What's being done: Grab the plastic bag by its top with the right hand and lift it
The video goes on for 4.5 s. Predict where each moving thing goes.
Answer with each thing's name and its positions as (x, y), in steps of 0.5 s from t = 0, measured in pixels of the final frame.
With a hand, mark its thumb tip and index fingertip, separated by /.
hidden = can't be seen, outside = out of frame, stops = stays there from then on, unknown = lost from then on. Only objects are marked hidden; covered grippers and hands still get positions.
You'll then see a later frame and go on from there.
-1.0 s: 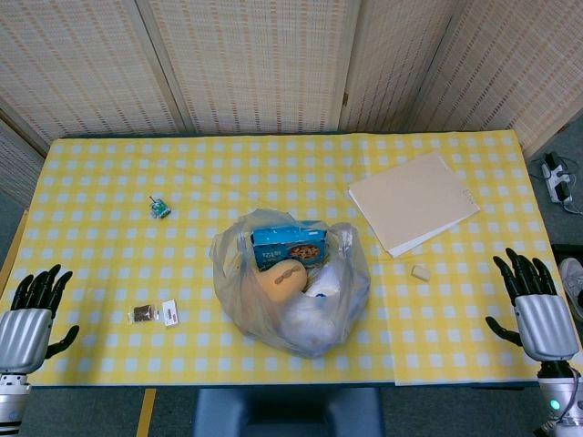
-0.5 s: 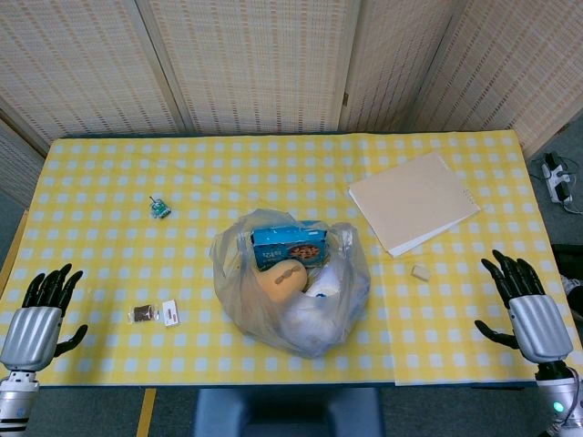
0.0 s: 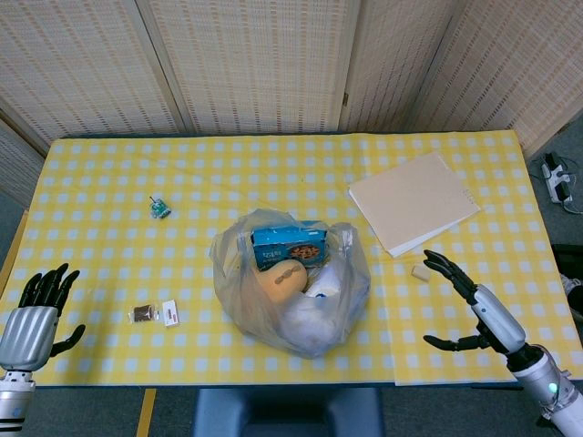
translucent plastic bag with groceries: (291, 283) (291, 283) (291, 283) (291, 282) (291, 281) (290, 281) (289, 281) (286, 280) (276, 272) (263, 264)
left robot hand: (83, 326)/(78, 271) (80, 326)/(75, 271) (76, 326)/(69, 271) (72, 326)/(63, 270) (68, 328)/(58, 272) (66, 329)/(56, 272) stops
right robot hand: (424, 338)/(424, 261) (382, 334)/(358, 253) (341, 326)/(301, 252) (300, 324)/(266, 252) (273, 325)/(240, 249) (254, 319)/(221, 242) (227, 307)/(194, 235) (217, 279)/(195, 239) (222, 231)/(241, 255) (215, 213)/(233, 247)

